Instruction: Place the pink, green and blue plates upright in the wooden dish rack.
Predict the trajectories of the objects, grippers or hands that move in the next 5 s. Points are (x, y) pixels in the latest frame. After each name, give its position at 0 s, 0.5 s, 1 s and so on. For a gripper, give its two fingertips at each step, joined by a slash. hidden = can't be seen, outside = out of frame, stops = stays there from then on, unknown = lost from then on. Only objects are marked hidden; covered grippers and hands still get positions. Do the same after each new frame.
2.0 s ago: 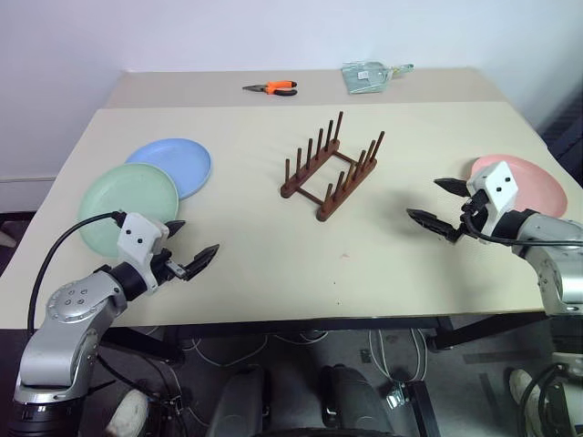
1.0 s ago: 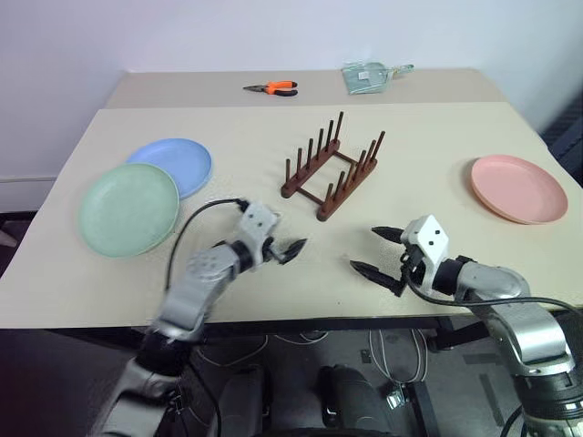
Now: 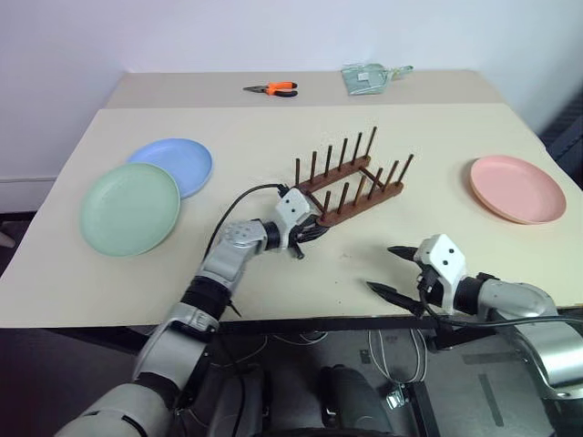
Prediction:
wooden dish rack: (350, 181) (357, 197) (363, 201) (354, 187) (355, 182) (352, 180) (350, 179) (357, 181) stops
pink plate: (518, 189) (518, 189) (524, 193) (516, 190) (518, 190) (525, 178) (488, 109) (427, 89) (414, 115) (415, 126) (416, 140)
left gripper: (322, 217)/(330, 227) (314, 217)/(324, 246) (323, 252)/(327, 265) (315, 225)/(319, 231) (330, 225)/(335, 233) (336, 226)/(341, 235) (325, 222)/(330, 230) (315, 220)/(321, 228) (315, 220)/(320, 228) (256, 218)/(262, 224) (159, 213)/(165, 217)
right gripper: (386, 248)/(365, 281) (392, 241)/(369, 274) (399, 240)/(392, 250) (399, 220)/(396, 225) (470, 194)/(461, 205) (489, 190)/(483, 198) (466, 127)/(460, 132) (444, 89)/(436, 93) (433, 103)/(428, 105) (406, 127)/(401, 137) (356, 173)/(351, 196)

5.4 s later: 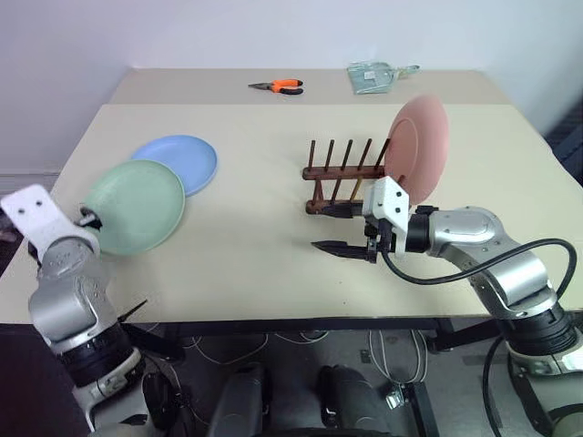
pink plate: (416, 150) (414, 150) (413, 150) (412, 149) (408, 148) (403, 147) (403, 147) (405, 147) (403, 147) (412, 150) (414, 149)
green plate: (134, 207) (148, 209) (212, 164) (262, 140) (304, 93) (347, 66) (363, 103) (364, 141) (361, 148) (369, 149) (371, 149)
blue plate: (173, 167) (165, 158) (164, 165) (164, 168) (162, 169) (158, 170) (157, 170) (159, 170) (158, 170) (167, 167) (204, 130)
left gripper: (80, 209)/(88, 212) (105, 242)/(111, 238) (159, 177)/(163, 173) (206, 143)/(209, 139) (152, 126)/(173, 120) (218, 189)/(243, 198) (263, 210)/(284, 226) (263, 209)/(286, 226) (162, 186)/(188, 178) (157, 180)/(169, 172) (169, 152)/(175, 148)
right gripper: (315, 210)/(311, 243) (316, 221)/(312, 253) (303, 186)/(298, 234) (298, 181)/(301, 205) (316, 149)/(313, 158) (350, 107)/(342, 112) (364, 125)/(357, 128) (381, 128)/(355, 141) (371, 82)/(344, 118) (301, 172)/(293, 210) (296, 178)/(292, 225)

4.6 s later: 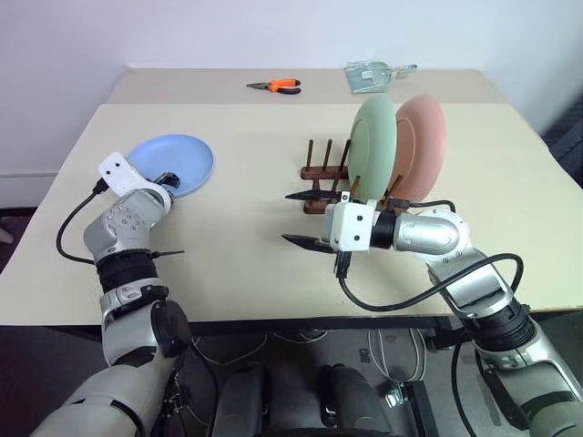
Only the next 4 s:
wooden dish rack: (356, 180) (355, 179) (353, 179) (353, 179) (348, 179) (344, 178) (346, 179) (348, 179) (352, 179)
pink plate: (414, 150) (414, 148) (411, 147) (410, 148) (404, 147) (400, 147) (402, 147) (404, 147) (408, 147)
green plate: (372, 149) (371, 148) (369, 147) (368, 148) (363, 147) (359, 146) (361, 146) (363, 147) (366, 148)
blue plate: (169, 167) (213, 121) (301, 94) (293, 98) (311, 103) (326, 107) (324, 122) (322, 136) (322, 148)
left gripper: (162, 179)/(170, 173) (171, 146)/(177, 142) (244, 117)/(249, 115) (187, 89)/(220, 71) (212, 144)/(238, 141) (232, 188)/(252, 197) (233, 190)/(253, 200) (234, 193)/(254, 203) (216, 200)/(235, 211)
right gripper: (284, 197)/(281, 235) (299, 174)/(294, 222) (308, 135)/(312, 168) (302, 150)/(308, 159) (313, 137)/(311, 142) (322, 125)/(314, 127) (341, 120)/(323, 133) (359, 115)/(332, 140) (414, 143)/(383, 176)

